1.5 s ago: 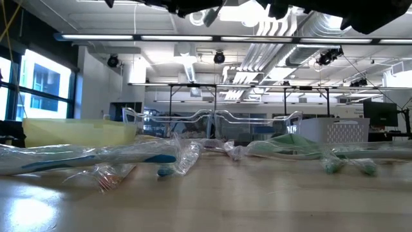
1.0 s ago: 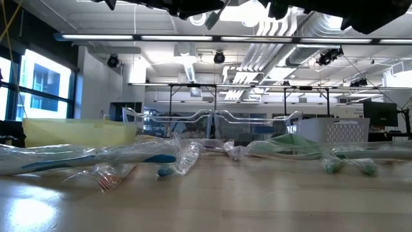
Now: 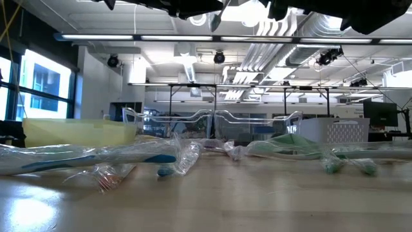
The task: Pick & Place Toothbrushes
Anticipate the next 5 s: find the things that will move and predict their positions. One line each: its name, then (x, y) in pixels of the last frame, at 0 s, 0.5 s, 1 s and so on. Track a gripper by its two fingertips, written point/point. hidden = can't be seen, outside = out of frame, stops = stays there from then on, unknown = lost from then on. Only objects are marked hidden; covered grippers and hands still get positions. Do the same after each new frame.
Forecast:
wrapped green and white toothbrush: (223, 6) (223, 6) (223, 6) (222, 8) (223, 14) (231, 38) (242, 76) (255, 110) (259, 114) (260, 124) (260, 135)
robot's left gripper: (222, 7)/(222, 7) (222, 7)/(222, 7) (221, 8)/(221, 7) (222, 9)/(221, 6) outside outside outside outside outside (161, 3)/(158, 2) (159, 7)/(155, 6)
robot's right gripper: outside outside outside outside outside (232, 20)/(232, 20) (238, 62)/(238, 62) (252, 104)/(252, 104) (257, 110)/(257, 110) (249, 100)/(253, 97) (235, 56)/(236, 58)

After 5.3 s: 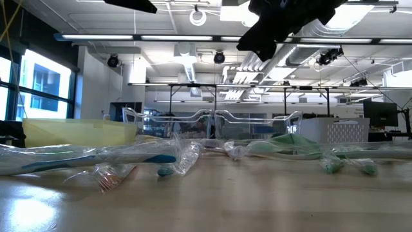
robot's left gripper: (156, 12)/(152, 12) outside (130, 27)/(130, 27) (133, 32)/(132, 32) (133, 32)/(132, 32) (132, 33)/(131, 34) (132, 34)/(131, 34) (132, 34)/(131, 34) (127, 41)/(127, 41) stops
robot's right gripper: (241, 43)/(239, 47) (240, 28)/(239, 32) (244, 21)/(242, 27) (251, 33)/(250, 38) (251, 24)/(251, 25) (254, 50)/(254, 50) (256, 52)/(256, 53) (256, 64)/(256, 69) (257, 64)/(257, 69) (262, 86)/(262, 91) (294, 123)/(288, 128)

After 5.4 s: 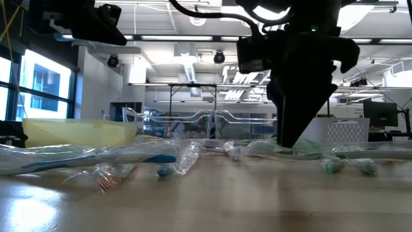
wrapped green and white toothbrush: (333, 153) (334, 153) (335, 149) (319, 123) (278, 70) (247, 57) (244, 71) (247, 101) (254, 121) (254, 139) (252, 143)
robot's right gripper: (288, 145)/(284, 144) (293, 164)/(290, 161) (292, 163)/(291, 162) (282, 129)/(282, 129) (248, 59)/(248, 60) (226, 47)/(226, 47) (230, 59)/(230, 59) (231, 97)/(231, 97) (240, 119)/(241, 119) (243, 127)/(243, 127) (242, 117)/(243, 115)

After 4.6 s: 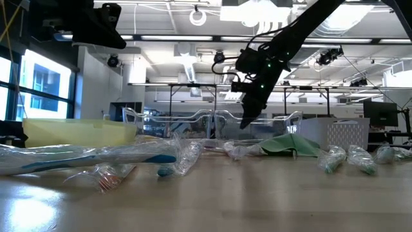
robot's right gripper: (243, 127)/(243, 127) (238, 108)/(240, 106) (224, 68)/(225, 69) (246, 76)/(246, 77) (229, 54)/(229, 57) (227, 46)/(227, 50) (214, 28)/(215, 32) (214, 56)/(217, 59) (229, 83)/(232, 86) (230, 109)/(234, 111) (221, 95)/(221, 95)

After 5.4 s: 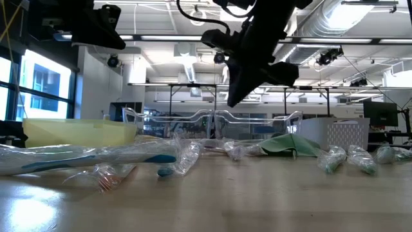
wrapped purple and white toothbrush: (233, 150) (233, 150) (233, 150) (236, 150) (235, 150) (240, 113) (250, 76) (281, 77) (311, 77) (318, 87) (325, 98)
robot's right gripper: (232, 104)/(232, 104) (232, 119)/(238, 121) (229, 137)/(240, 139) (233, 154)/(243, 156) (247, 156)/(248, 156) (250, 112)/(250, 112) (258, 77)/(258, 77) (286, 77)/(286, 77) (320, 78)/(320, 78) (334, 85)/(334, 85) (337, 97)/(337, 97)

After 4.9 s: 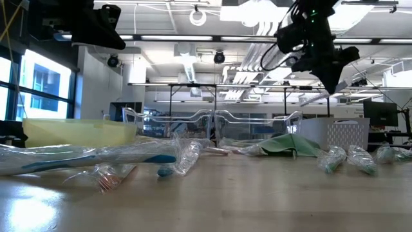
wrapped purple and white toothbrush: (323, 95) (332, 113) hidden hidden hidden hidden hidden hidden hidden hidden hidden
robot's right gripper: (337, 93)/(337, 93) (341, 112)/(341, 112) (338, 116)/(342, 113) (342, 112)/(343, 111) (314, 99)/(314, 99) (259, 80)/(259, 80) (241, 65)/(241, 65) (236, 85)/(236, 85) (234, 113)/(237, 114) (230, 127)/(241, 127) (234, 144)/(244, 143)

